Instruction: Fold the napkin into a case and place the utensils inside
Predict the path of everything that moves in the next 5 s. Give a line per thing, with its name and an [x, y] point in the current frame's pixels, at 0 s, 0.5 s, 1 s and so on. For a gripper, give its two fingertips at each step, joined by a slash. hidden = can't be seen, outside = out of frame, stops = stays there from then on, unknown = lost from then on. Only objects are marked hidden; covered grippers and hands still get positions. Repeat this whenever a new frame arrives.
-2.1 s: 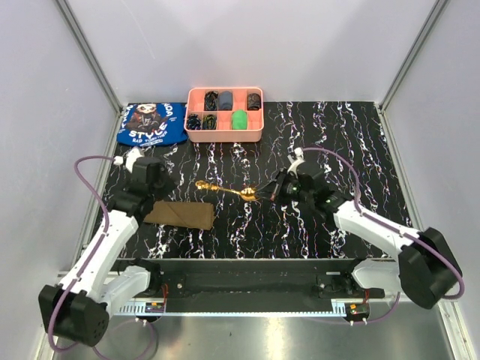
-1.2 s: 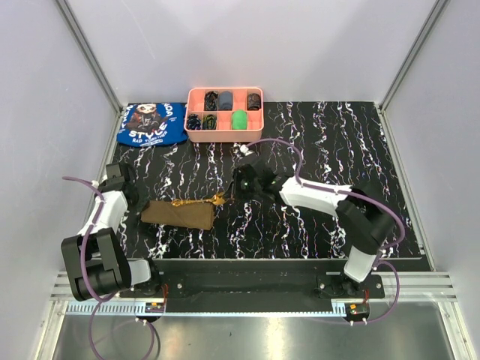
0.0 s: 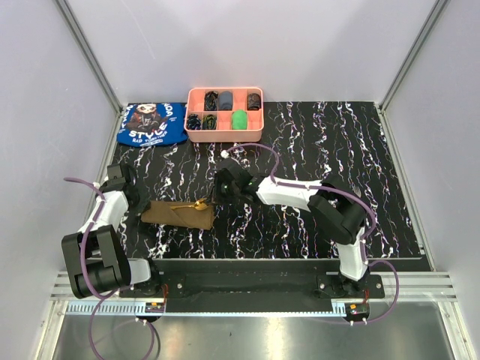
silver fork: [358, 208] [358, 208] [358, 208] [358, 208] [357, 208] [334, 200] [289, 187] [259, 190] [250, 194] [242, 195] [240, 197]
robot's left gripper: [148, 207]/[148, 207] [149, 208]/[149, 208] [153, 192]/[160, 184] [230, 193]/[240, 192] [237, 195]/[247, 195] [238, 195]/[248, 196] [251, 193]/[259, 191] [261, 194]/[266, 190] [256, 196]/[256, 196] [247, 204]/[247, 204] [240, 203]/[250, 202]
robot's right gripper: [207, 203]/[207, 203] [202, 208]/[203, 208] [213, 203]/[233, 208] [336, 190]/[355, 208] [353, 194]/[370, 208] [358, 190]/[360, 191] [290, 166]/[290, 166] [260, 168]/[260, 169] [257, 164]/[264, 169] [246, 176]/[253, 178] [244, 177]/[244, 177]

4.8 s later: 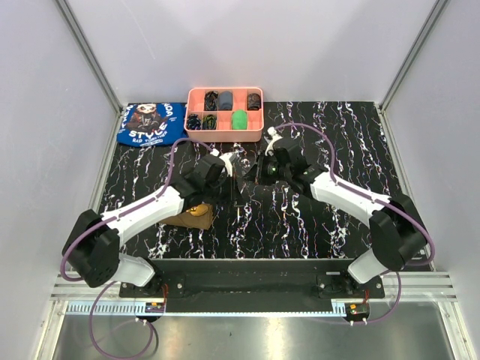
silver fork: [240, 196] [240, 199] [233, 205] [232, 210] [231, 211] [230, 214] [228, 215] [214, 205] [202, 206] [197, 207] [198, 205]
robot's left gripper: [244, 204]/[245, 204] [245, 208]/[246, 208] [239, 215]/[239, 215] [237, 222]/[237, 222] [237, 223]/[237, 223] [237, 225]/[237, 225] [230, 222]/[234, 223] [160, 198]/[161, 197] [141, 205]/[141, 205] [138, 210]/[138, 210] [138, 211]/[138, 211]
robot's right gripper: [243, 179]/[244, 179] [248, 183]/[248, 183] [253, 176]/[260, 173] [251, 195]/[254, 193] [247, 196]/[249, 195] [246, 196]/[249, 194] [246, 197]/[246, 197] [232, 200]/[232, 200] [220, 203]/[220, 203] [213, 204]/[213, 204] [215, 202]/[215, 202]

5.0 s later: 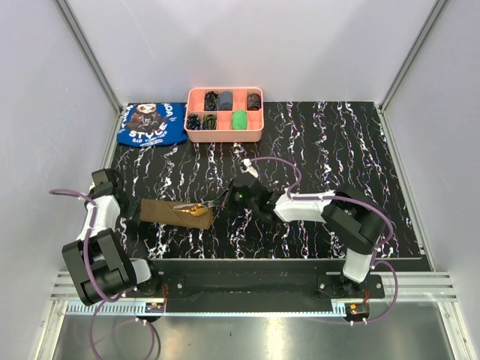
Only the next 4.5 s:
silver fork: [198, 205] [198, 206] [198, 208] [200, 211] [199, 213] [195, 214] [190, 216] stops
robot's left gripper: [138, 211]/[138, 211] [138, 211]/[138, 211] [138, 212]/[138, 212] [139, 212]/[139, 212] [139, 214]/[139, 214] [140, 214]/[140, 214] [140, 215]/[140, 215] [140, 214]/[140, 214] [136, 205]/[142, 191] [220, 197]/[237, 197]
robot's right gripper: [215, 203]/[215, 203] [214, 204]/[214, 204] [215, 206]/[215, 206] [217, 207]/[217, 207] [217, 210]/[217, 210] [208, 212]/[208, 212] [199, 217]/[199, 217] [195, 215]/[200, 217] [202, 212]/[215, 217] [263, 212]/[285, 215]

